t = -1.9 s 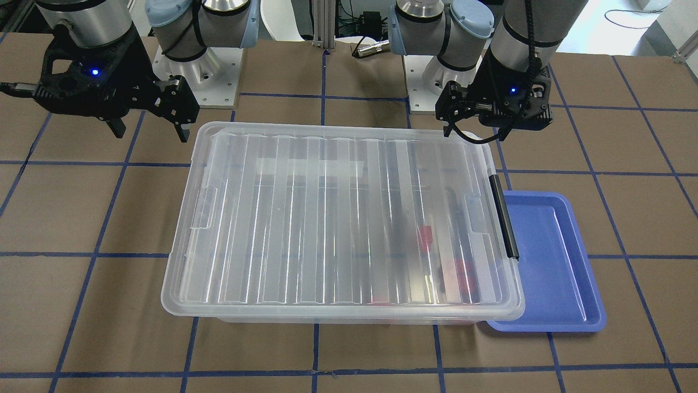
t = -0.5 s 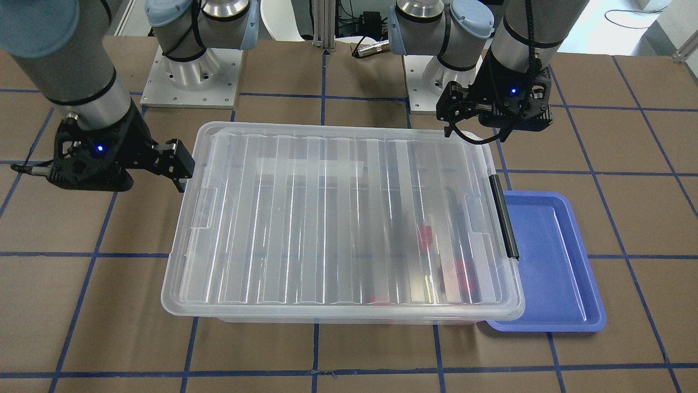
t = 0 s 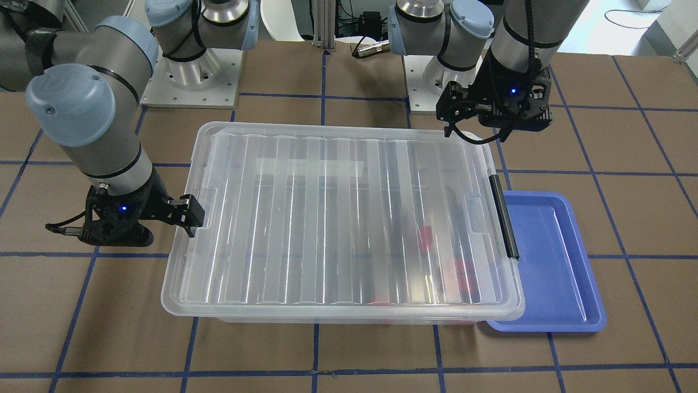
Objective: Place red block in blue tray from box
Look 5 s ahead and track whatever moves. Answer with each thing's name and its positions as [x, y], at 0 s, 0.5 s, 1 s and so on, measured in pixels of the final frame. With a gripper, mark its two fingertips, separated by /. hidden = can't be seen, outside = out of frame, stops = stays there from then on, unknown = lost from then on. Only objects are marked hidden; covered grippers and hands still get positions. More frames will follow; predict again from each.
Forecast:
clear plastic box lid: [344, 218] [320, 217] [297, 217] [271, 216] [250, 215] [240, 214] [229, 214] stops
robot's left gripper: [497, 139]/[448, 134] [497, 139]/[448, 134] [498, 139]/[448, 134] [497, 140]/[448, 135] [499, 147]/[450, 143] [498, 152]/[449, 147] [495, 167]/[447, 163] stops
robot's right gripper: [191, 232]/[140, 230] [187, 236]/[137, 237] [143, 237]/[92, 239] [114, 234]/[61, 237] [81, 229]/[26, 233] [68, 226]/[13, 231] [62, 226]/[6, 230] [34, 191]/outside [40, 160]/outside [91, 168]/[29, 163] [126, 182]/[65, 175]

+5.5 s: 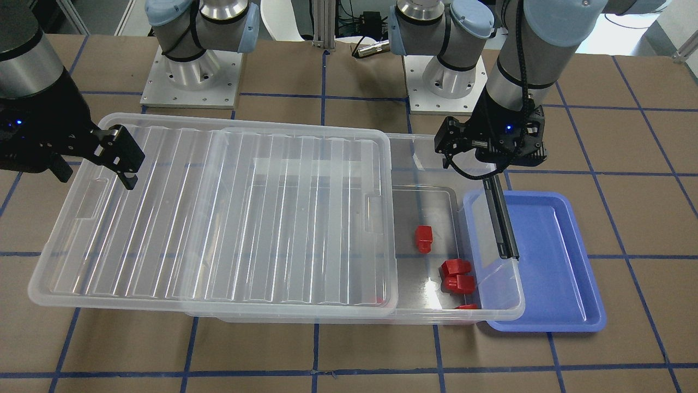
red block: [424, 238] [424, 238] [424, 238] [424, 238] [425, 239] [426, 240] [426, 241] [428, 243] [430, 244] [435, 246] [480, 232]
robot's left gripper: [495, 170]/[446, 165] [494, 173]/[445, 169] [486, 203]/[440, 200] [474, 228]/[431, 224] [465, 235]/[425, 231] [454, 238]/[416, 235] [451, 239]/[413, 236] [447, 240]/[412, 238] [436, 241]/[420, 239] [439, 242]/[425, 241] [453, 225]/[437, 225]
robot's right gripper: [131, 185]/[71, 178] [132, 185]/[72, 178] [133, 185]/[73, 177] [133, 185]/[74, 177] [134, 185]/[74, 177] [134, 185]/[74, 178] [134, 185]/[74, 178] [134, 185]/[74, 178] [135, 185]/[75, 178] [135, 185]/[75, 178] [113, 188]/[53, 182]

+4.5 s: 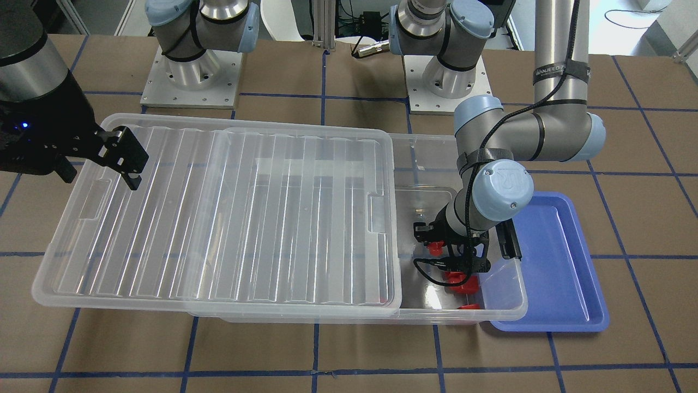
clear plastic box lid: [232, 214] [232, 214] [232, 214] [232, 214] [234, 214] [258, 215] [297, 217] [313, 218] [328, 218] [337, 218] [340, 218]
red block: [435, 246] [483, 231] [531, 217] [579, 202] [582, 228] [569, 245] [546, 257] [542, 259] stops
robot's left gripper: [440, 242]/[425, 241] [455, 223]/[438, 223] [499, 201]/[480, 201] [582, 199]/[563, 198] [600, 223]/[583, 222] [563, 247]/[548, 246] [549, 255]/[535, 254] [544, 262]/[531, 261] [548, 262]/[527, 260] [568, 255]/[531, 253] [593, 221]/[552, 218]
robot's right gripper: [135, 185]/[75, 178] [109, 188]/[48, 182] [20, 177]/outside [40, 192]/outside [64, 199]/[13, 201] [93, 205]/[43, 207] [131, 214]/[81, 214] [159, 218]/[108, 219] [169, 221]/[119, 222] [172, 220]/[121, 221] [175, 222]/[124, 223]

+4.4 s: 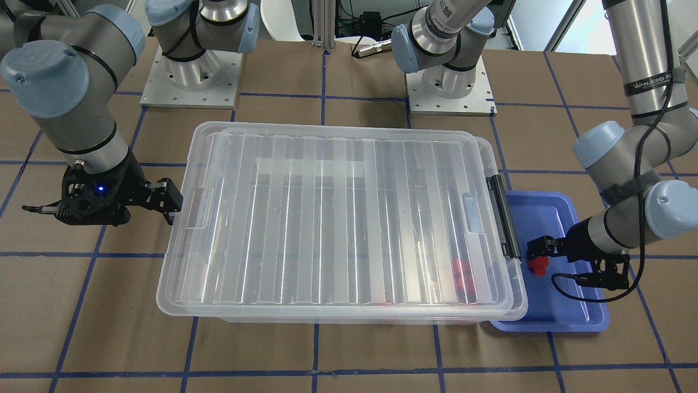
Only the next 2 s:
robot's left gripper: [565, 258]/[528, 255] [588, 232]/[547, 228] [596, 175]/[548, 171] [546, 131]/[494, 126] [485, 118]/[435, 112]
robot's right gripper: [171, 221]/[120, 221] [178, 221]/[127, 222] [158, 202]/[101, 202] [163, 156]/[105, 148] [178, 130]/[120, 123]

